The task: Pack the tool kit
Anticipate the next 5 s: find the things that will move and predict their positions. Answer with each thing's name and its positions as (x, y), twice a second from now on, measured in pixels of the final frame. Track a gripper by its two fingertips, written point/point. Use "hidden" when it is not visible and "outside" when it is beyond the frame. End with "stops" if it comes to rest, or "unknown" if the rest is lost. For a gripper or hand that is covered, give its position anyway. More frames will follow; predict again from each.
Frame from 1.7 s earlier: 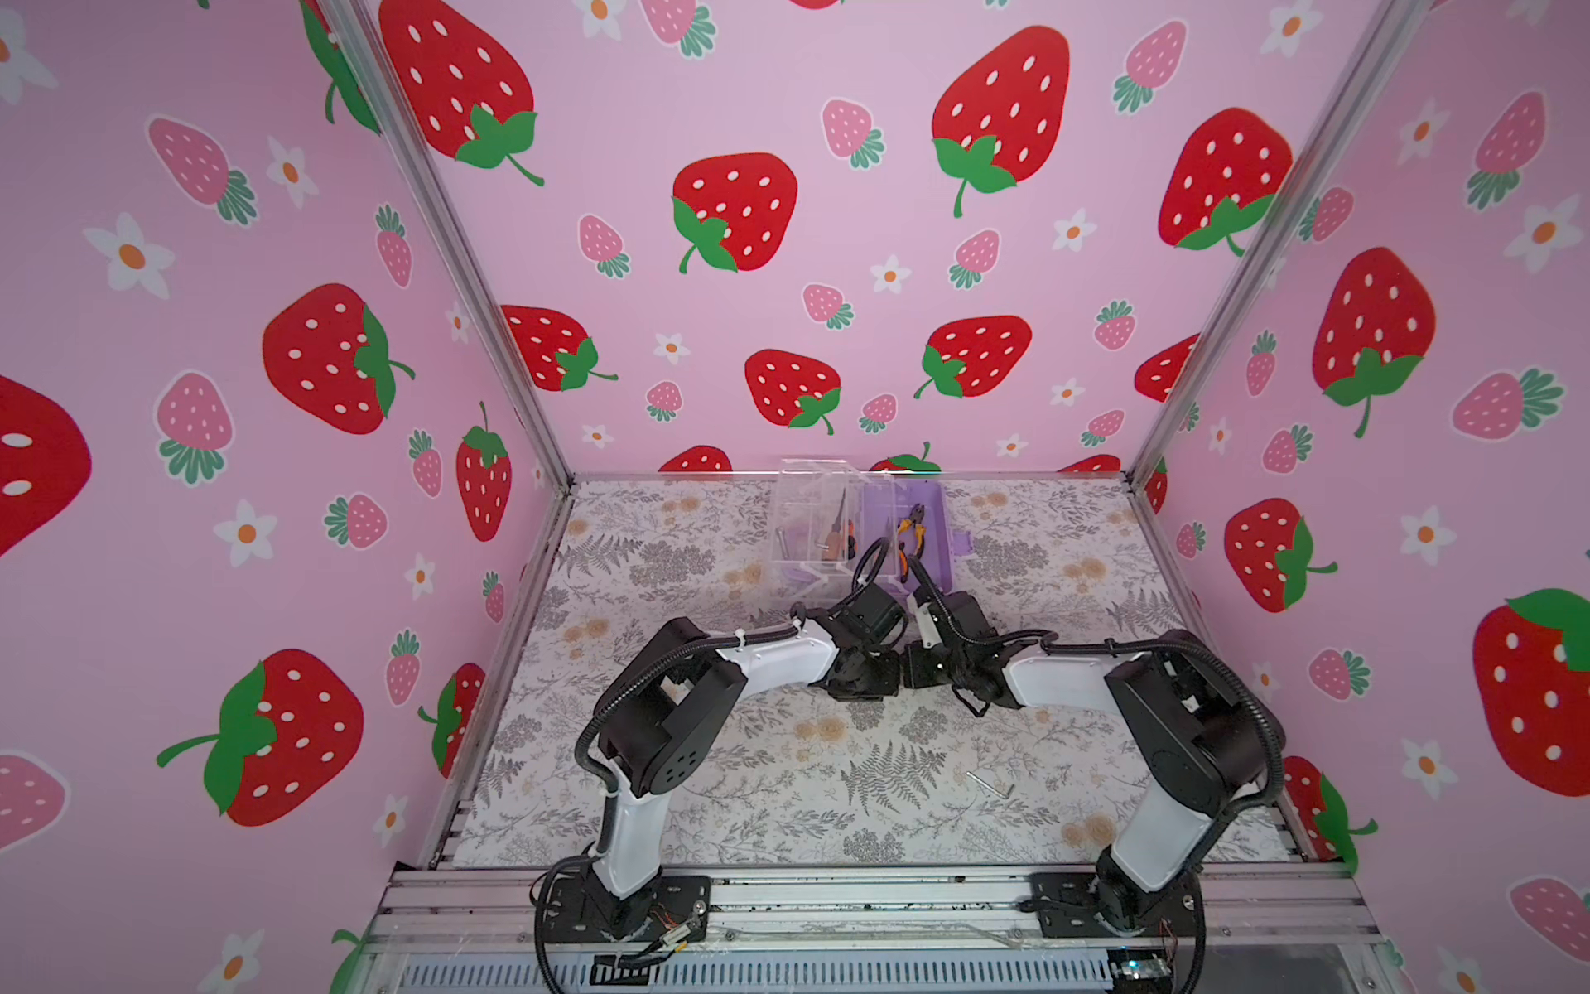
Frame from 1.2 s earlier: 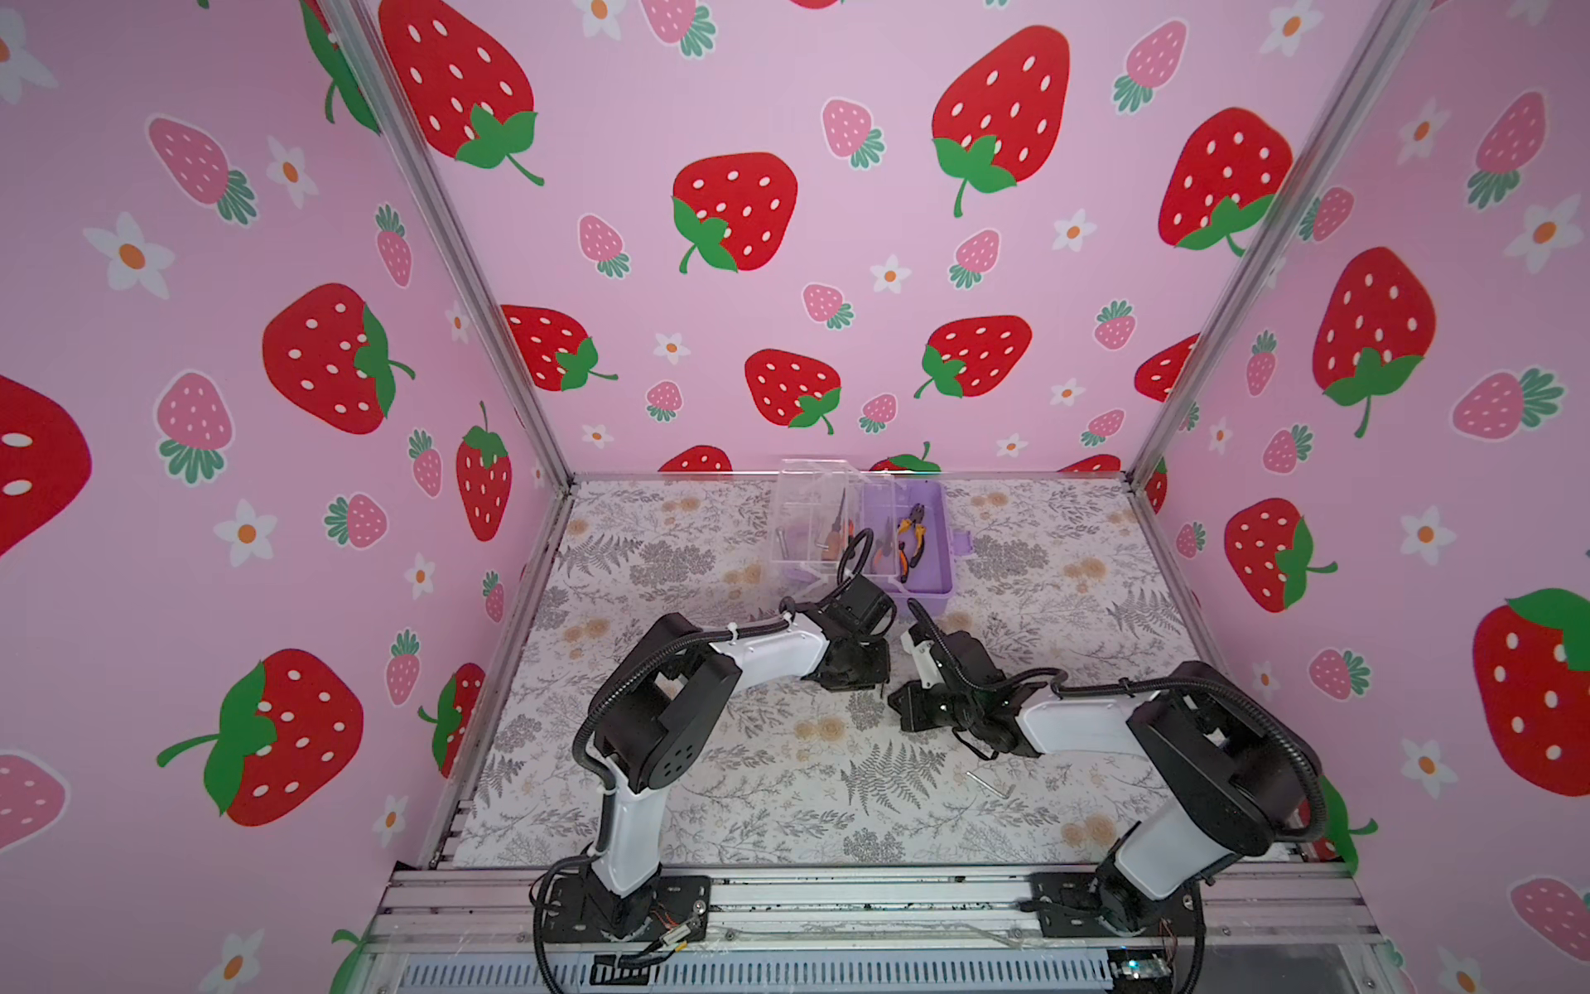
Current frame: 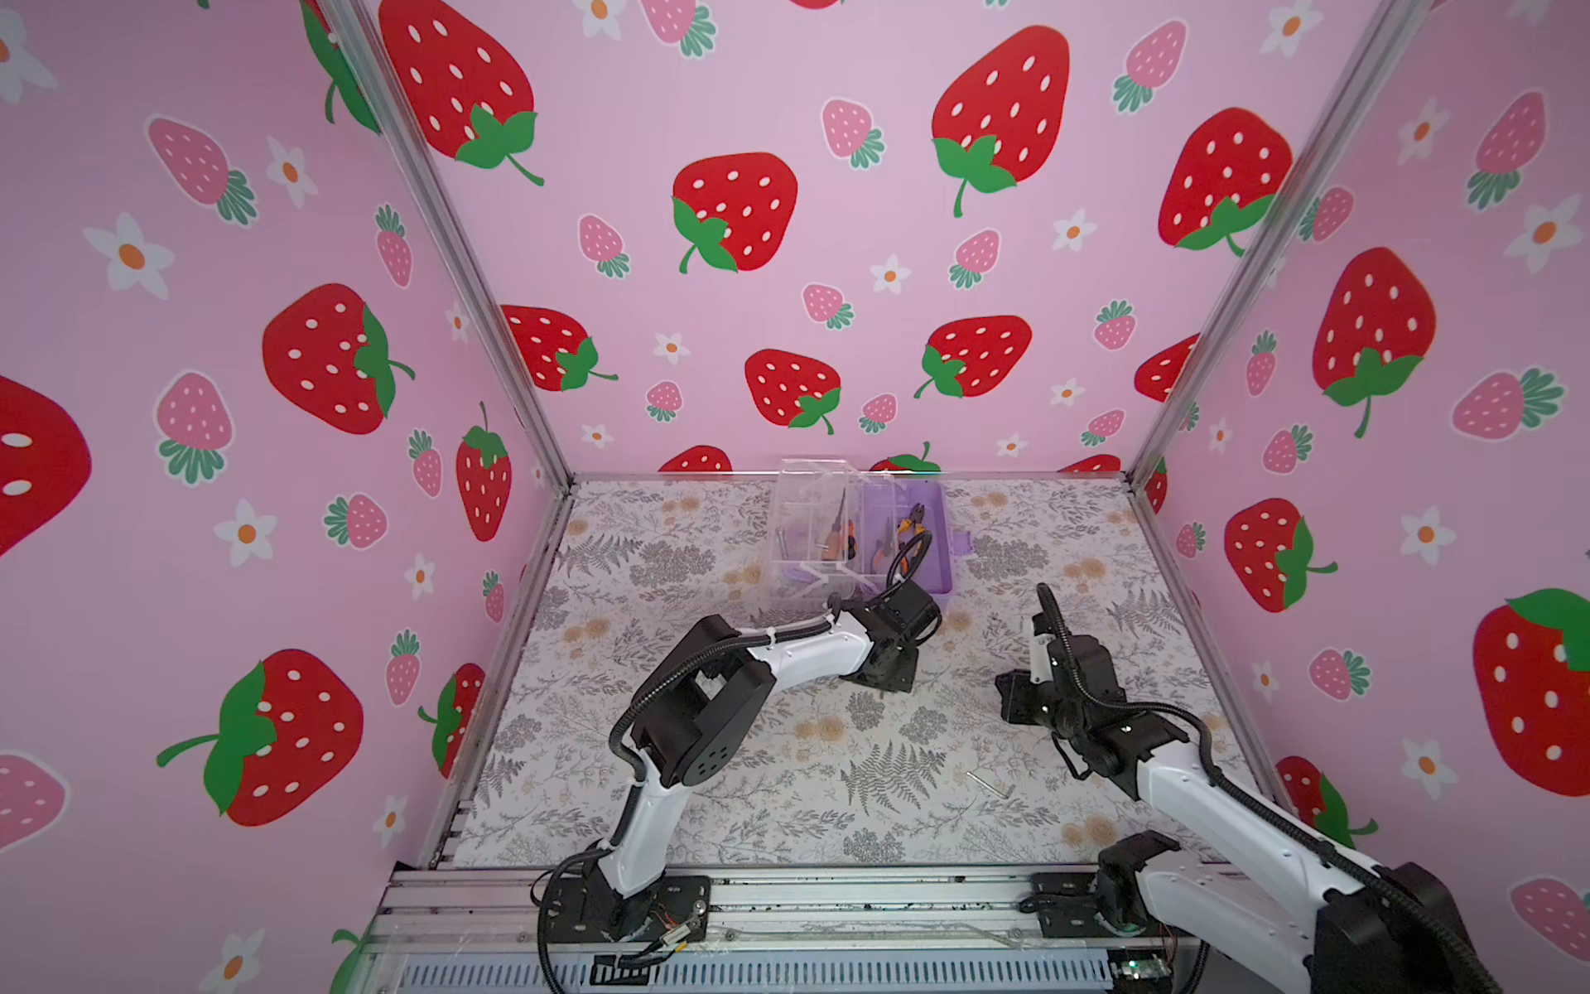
left gripper: (899, 673)/(894, 688) (902, 667)/(896, 682) (899, 647)/(892, 663) (899, 644)/(892, 660) (909, 683)/(899, 696) (909, 686)/(902, 696) (906, 686)/(902, 693) (903, 680)/(901, 685) (898, 651)/(895, 656) (877, 613)/(875, 618) (838, 561)/(838, 566)

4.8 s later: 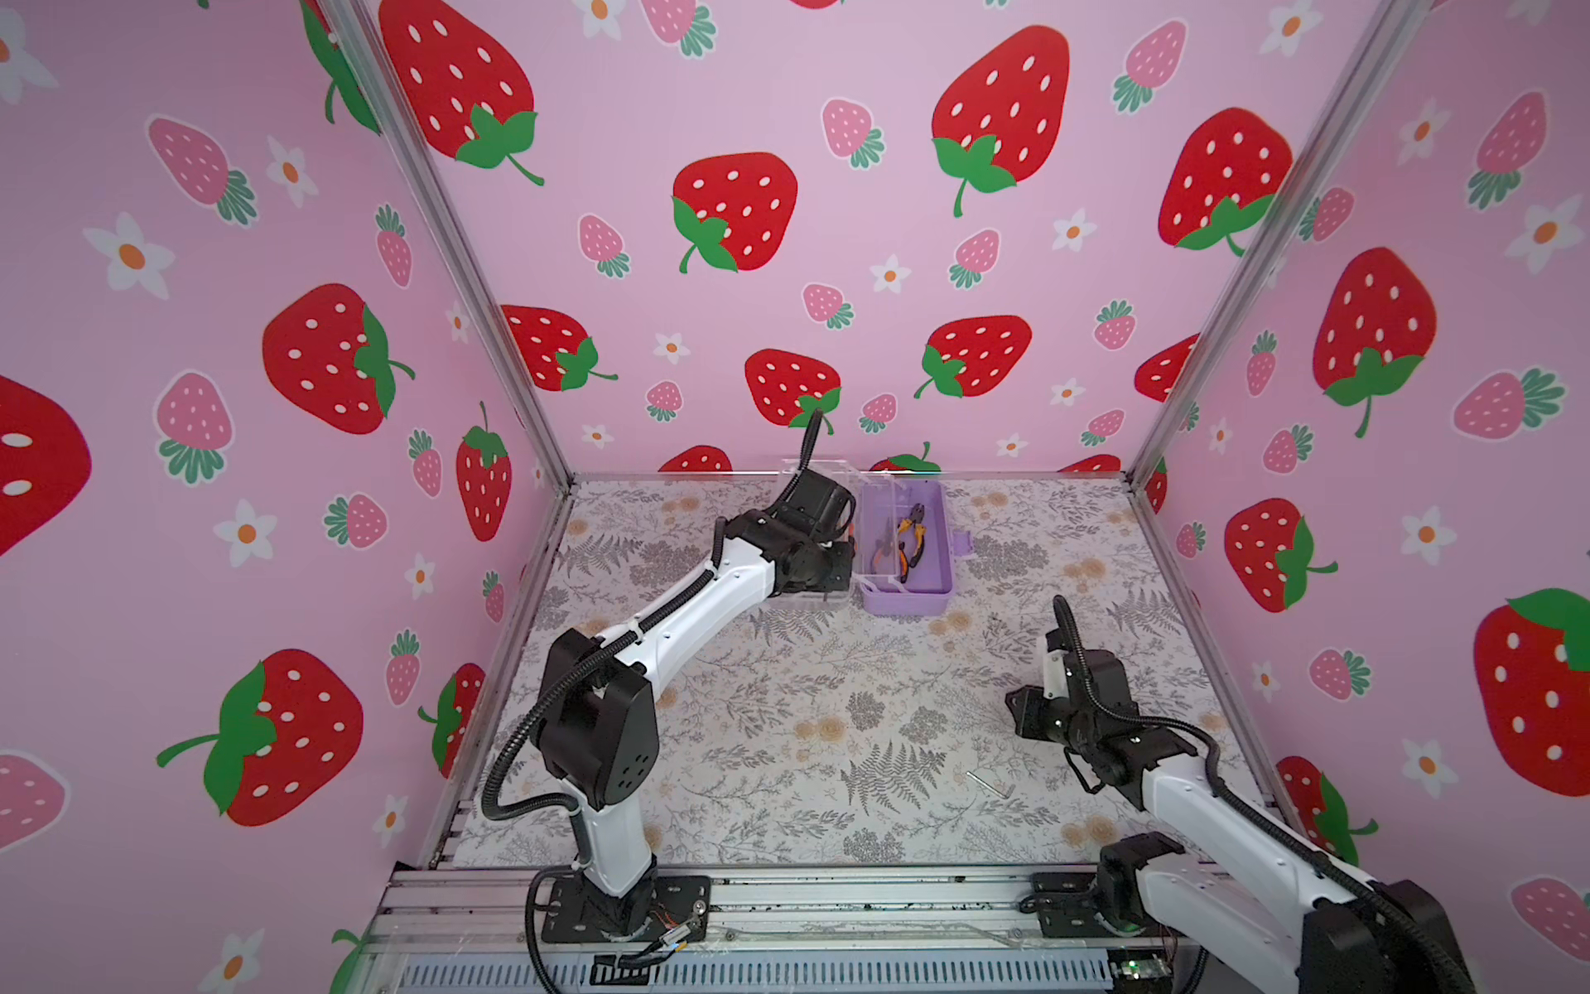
left gripper: (842, 577)/(842, 581) (830, 529)/(830, 534) (835, 526)/(839, 532) (851, 559)/(854, 568) (869, 608)/(869, 620) (860, 632)/(860, 643) (854, 641)/(854, 651) stops
right gripper: (1006, 693)/(1011, 708) (1004, 696)/(1009, 711) (1004, 696)/(1009, 711) (994, 708)/(1000, 724) (981, 728)/(989, 746) (977, 769)/(985, 789) (970, 780)/(977, 800) (954, 769)/(961, 788) (940, 744)/(947, 761) (961, 771)/(964, 782) (952, 765)/(954, 773)

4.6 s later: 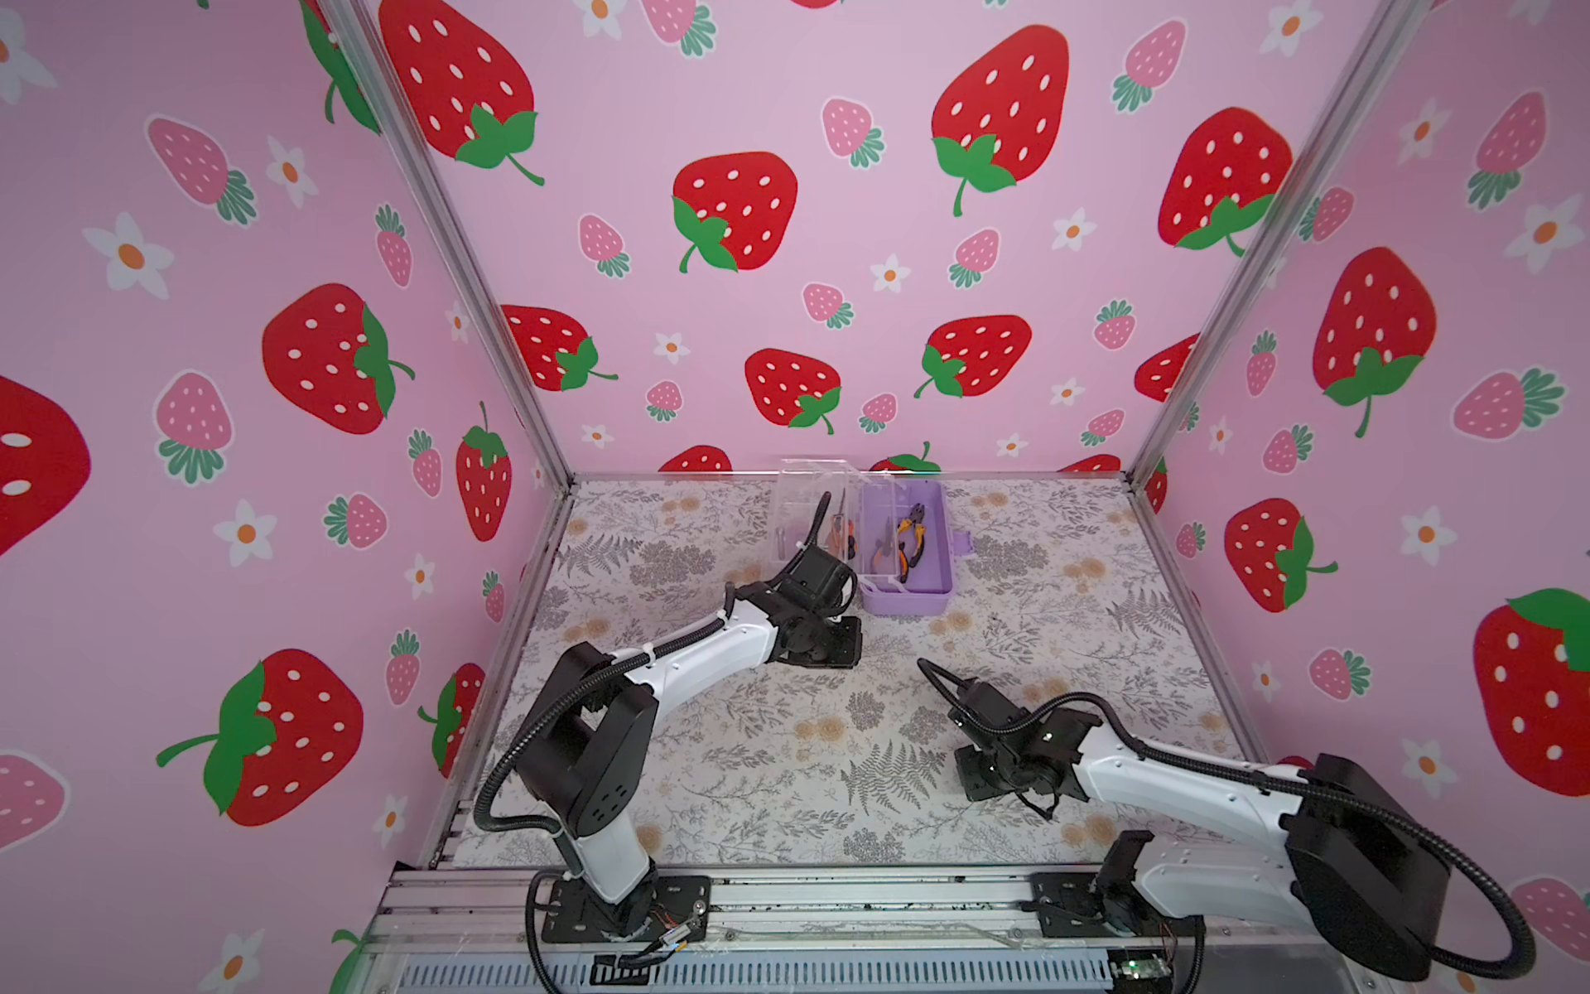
left gripper: (855, 651)/(855, 661) (855, 651)/(855, 661) (878, 676)/(877, 688) (905, 703)/(900, 717) (923, 713)/(916, 727) (925, 708)/(918, 721) (922, 703)/(917, 716) (902, 685)/(898, 696) (876, 677)/(875, 687) (857, 676)/(857, 686) (877, 679)/(876, 691)
right gripper: (966, 778)/(969, 788) (944, 758)/(947, 765) (925, 716)/(926, 723) (914, 689)/(914, 697) (917, 683)/(917, 691) (923, 684)/(923, 693) (924, 686)/(927, 696) (919, 700)/(923, 710) (914, 727)/(918, 737) (911, 749)/(913, 758) (905, 715)/(907, 724)

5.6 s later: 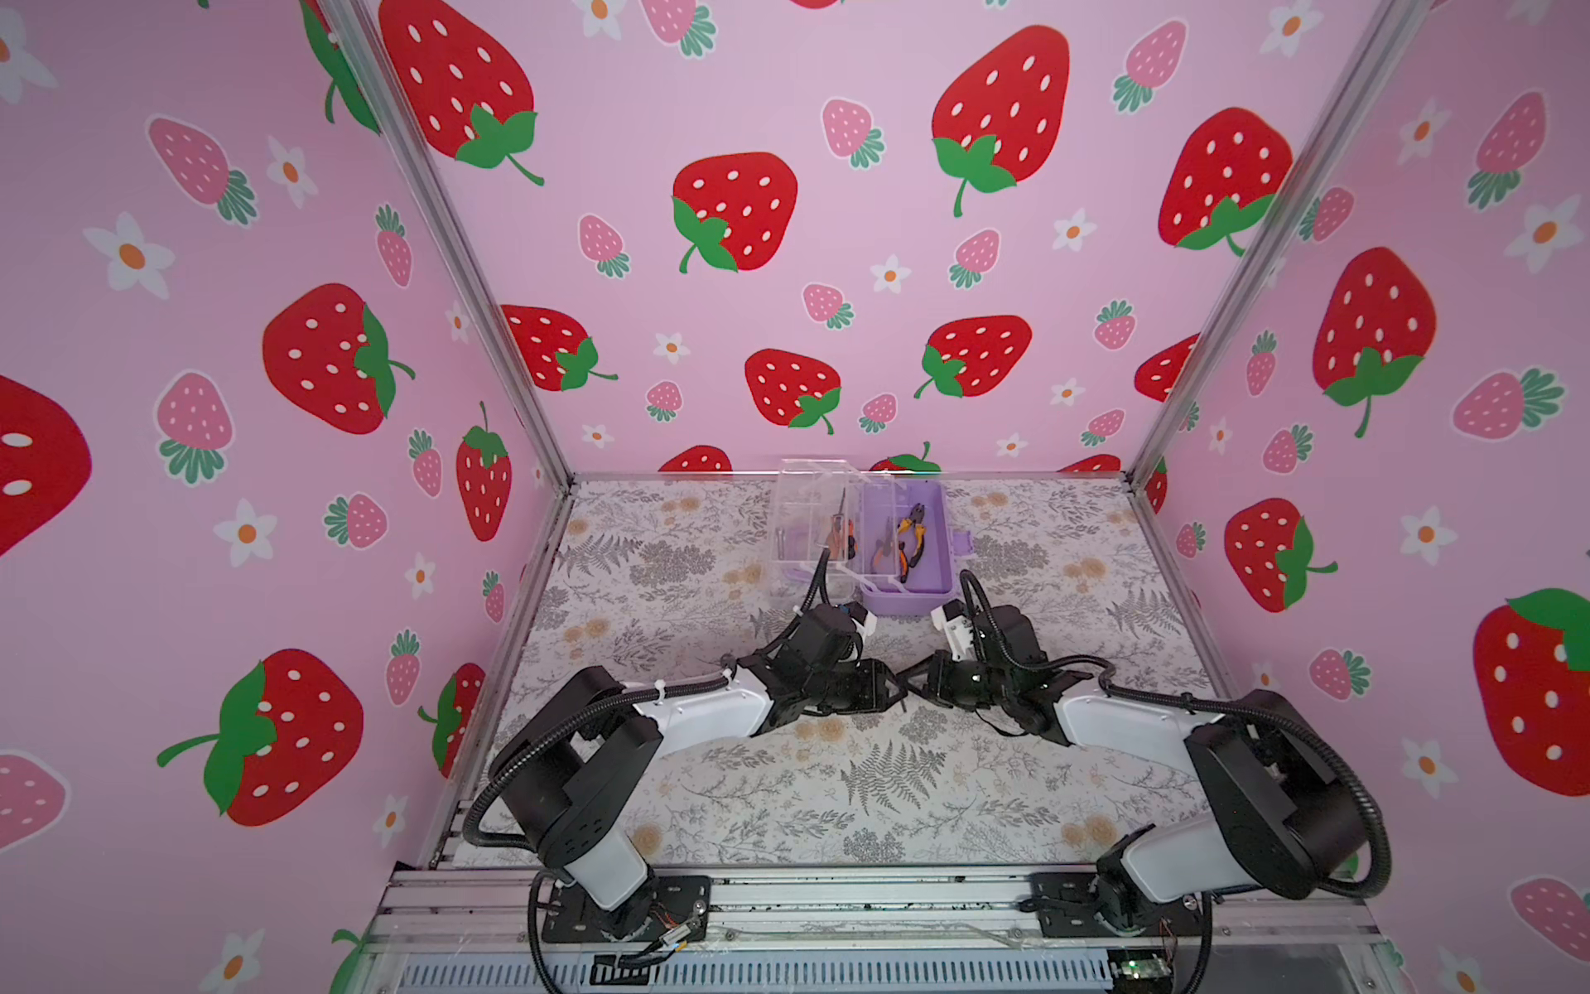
left gripper: (902, 683)/(899, 696) (903, 684)/(900, 694) (904, 685)/(901, 692) (873, 630)/(872, 635) (838, 549)/(838, 554) (831, 510)/(832, 516) (828, 504)/(835, 512) (824, 490)/(833, 500) (819, 470)/(825, 484) (768, 516)/(772, 529) (751, 558)/(752, 568)
right gripper: (897, 673)/(899, 681) (901, 672)/(904, 681) (905, 671)/(910, 681) (930, 665)/(937, 677) (956, 665)/(962, 680) (948, 682)/(954, 697) (931, 691)/(939, 706) (934, 687)/(942, 702) (943, 681)/(951, 696) (948, 619)/(954, 634) (935, 572)/(940, 585)

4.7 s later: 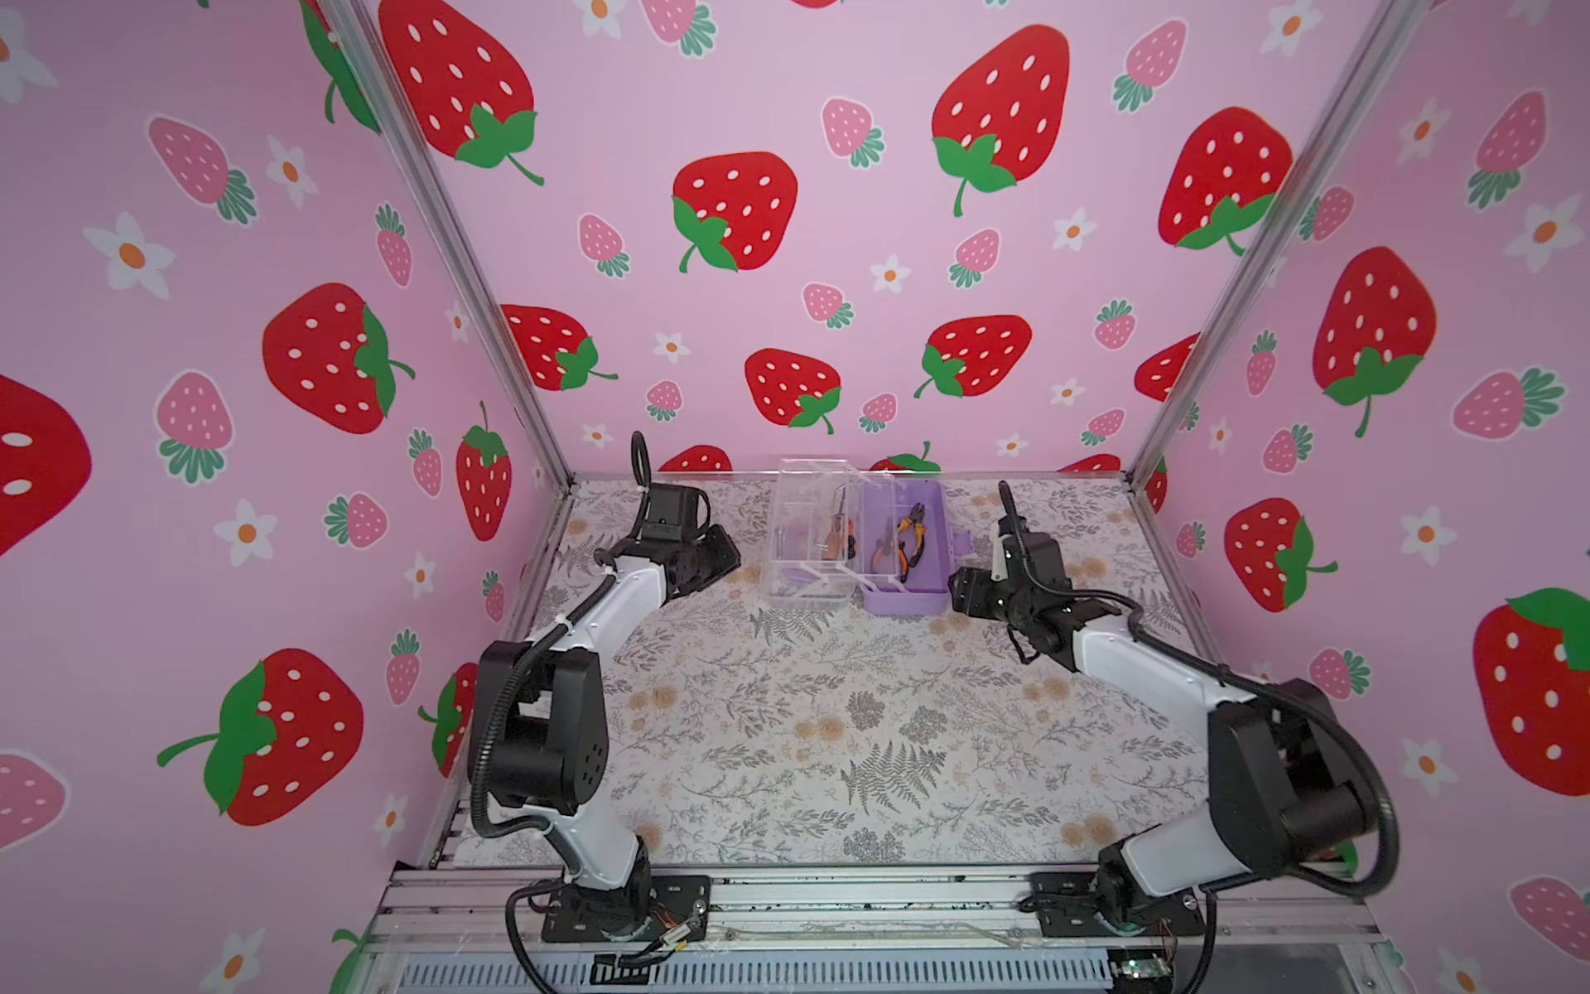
purple toolbox with clear lid: (864, 539) (863, 539) (860, 537) (872, 565) (877, 595) (873, 599) (876, 595) (887, 590) (898, 587) (922, 589) (938, 592)
left gripper: (735, 552)/(738, 564) (762, 562)/(761, 571) (773, 572)/(770, 580) (781, 608)/(778, 617) (783, 640)/(780, 650) (781, 640)/(778, 650) (790, 625)/(789, 635) (812, 609)/(812, 619) (839, 591)/(839, 601) (862, 586)/(862, 596) (887, 583)/(887, 593)
right gripper: (949, 579)/(954, 594) (926, 567)/(931, 580) (926, 562)/(929, 574) (951, 593)/(953, 608) (960, 629)/(963, 644) (950, 636)/(952, 651) (943, 634)/(945, 649) (942, 634)/(944, 649) (943, 635)/(946, 650) (959, 639)/(961, 654) (973, 644)/(972, 659)

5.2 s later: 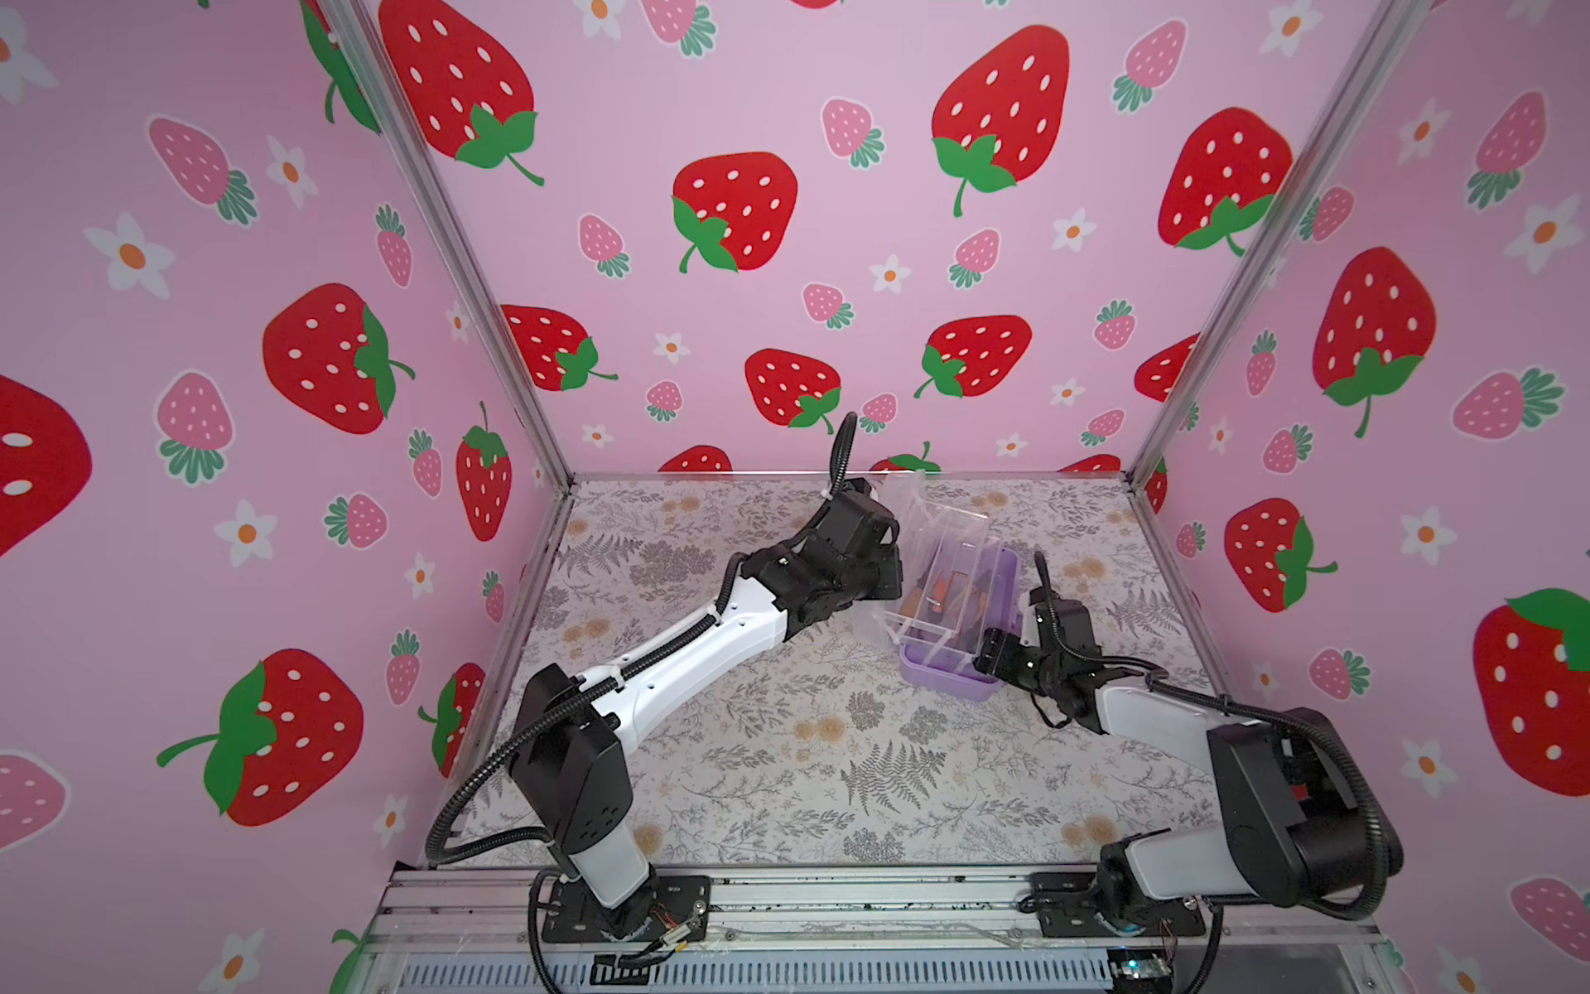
purple toolbox with clear lid: (944, 594) (955, 598) (955, 607) (952, 614) (947, 609) (947, 609) (949, 611) (957, 619) stops
left gripper: (897, 581)/(897, 591) (913, 585)/(913, 595) (963, 601)/(960, 612) (1014, 608)/(1010, 620) (979, 571)/(977, 581) (919, 568)/(917, 578) (923, 571)/(920, 581) (942, 593)/(937, 604) (966, 599)/(961, 612) stops
right gripper: (979, 646)/(976, 661) (997, 644)/(997, 659) (999, 638)/(1001, 653) (994, 633)/(997, 647) (994, 633)/(1000, 643) (1010, 649)/(1017, 664) (1003, 670)/(1014, 700) (1019, 643)/(1023, 681) (1031, 637)/(1025, 679) (1032, 633)/(1025, 676) (1033, 624)/(1026, 666)

